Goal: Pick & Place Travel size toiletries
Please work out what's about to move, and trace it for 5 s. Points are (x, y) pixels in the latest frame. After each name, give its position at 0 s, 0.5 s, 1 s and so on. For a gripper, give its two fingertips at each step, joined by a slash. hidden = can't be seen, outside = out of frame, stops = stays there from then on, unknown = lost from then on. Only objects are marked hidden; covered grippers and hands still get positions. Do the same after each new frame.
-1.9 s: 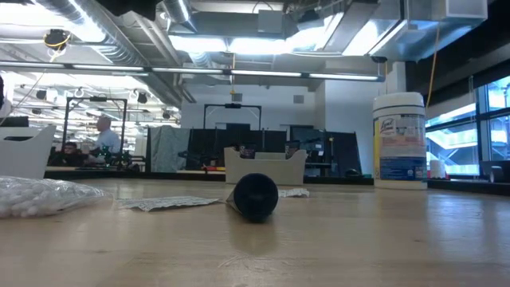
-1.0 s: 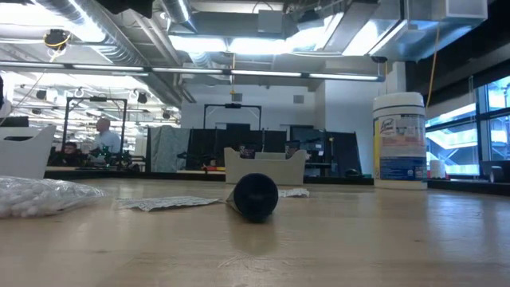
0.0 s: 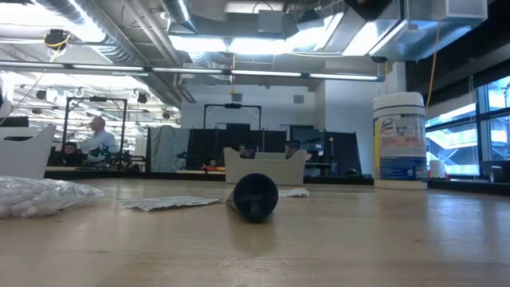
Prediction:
white paper sheet: (206, 5) (119, 33) (32, 62) hidden hidden hidden hidden hidden hidden hidden hidden
robot's left gripper: outside outside (17, 50)/(17, 50) outside outside outside outside outside outside outside (64, 60)/(60, 37)

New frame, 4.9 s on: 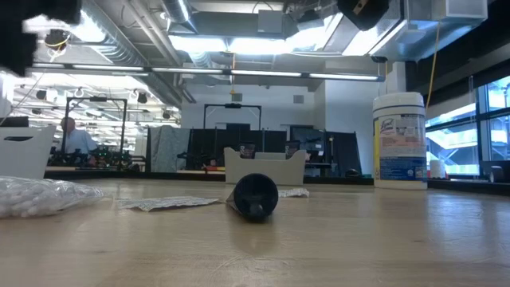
robot's left gripper: (27, 75)/(24, 53) outside (184, 32)/(168, 27) (202, 62)/(188, 61) (207, 67)/(197, 69) (204, 73)/(195, 75) stops

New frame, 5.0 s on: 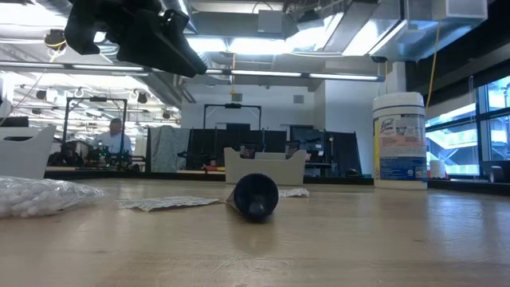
dark toiletry tube with white lettering: hidden hidden hidden hidden hidden hidden hidden (287, 96) (278, 93) (279, 95) (281, 108)
robot's right gripper: outside outside outside outside outside (443, 20)/(443, 21) (355, 56)/(355, 57) (303, 78)/(303, 78) (279, 82)/(279, 82) (282, 83)/(282, 83) (282, 100)/(282, 100)

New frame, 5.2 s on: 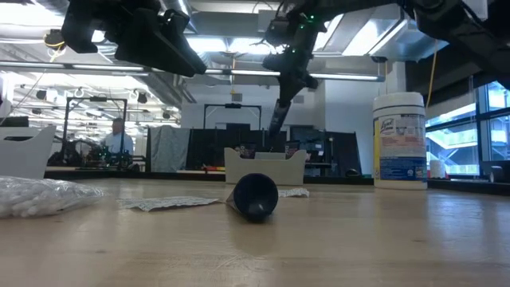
dark toiletry tube with white lettering: (280, 117) (278, 132) (277, 151) (276, 157) (275, 160) stops
robot's right gripper: (281, 106)/(281, 106) (281, 119)/(281, 119) (280, 136)/(280, 136) (279, 141)/(279, 141) (277, 142)/(277, 142) (276, 144)/(277, 145) (276, 144)/(277, 145) (272, 141)/(275, 143) (272, 115)/(275, 117) (277, 76)/(278, 76) (292, 42)/(292, 42)

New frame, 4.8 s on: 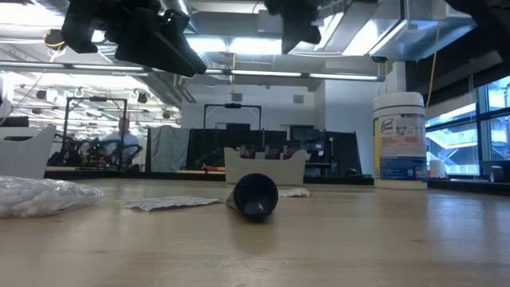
robot's left gripper: (204, 71)/(195, 74) (204, 71)/(195, 74) (205, 71)/(195, 74) (204, 71)/(195, 74) (205, 71)/(196, 73) (206, 69)/(197, 71) (207, 68)/(198, 70) (202, 68)/(192, 67) (161, 80)/(144, 74) (142, 116)/(121, 113) (182, 137)/(172, 134)
robot's right gripper: (284, 53)/(284, 54) (292, 27)/(292, 28) outside outside (352, 16)/(352, 16) (391, 41)/(390, 41) (403, 40)/(402, 40) (403, 39)/(399, 43) (405, 38)/(398, 45) stops

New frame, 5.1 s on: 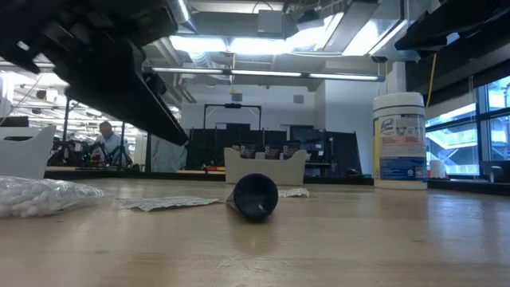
printed paper wrapper: (166, 203) (166, 203) (165, 201) (160, 198) (171, 191) (171, 191) (202, 192) (234, 193) (260, 194) (263, 196) (264, 196)
robot's left gripper: (187, 141)/(180, 138) (190, 180)/(190, 186) (176, 197)/(177, 203) (175, 199)/(175, 201) (175, 201)/(175, 201) (171, 202)/(171, 202) (178, 201)/(178, 201) (217, 193)/(217, 193) (240, 212)/(240, 212) (250, 205)/(250, 207) (255, 202)/(255, 204)
robot's right gripper: (408, 36)/(396, 47) (409, 35)/(395, 47) (409, 34)/(395, 47) (408, 35)/(395, 47) (407, 36)/(396, 46) (406, 36)/(397, 45) (354, 22)/(350, 31) (333, 88)/(332, 94) (322, 127)/(322, 134) (320, 134)/(322, 142) (317, 162)/(320, 168)

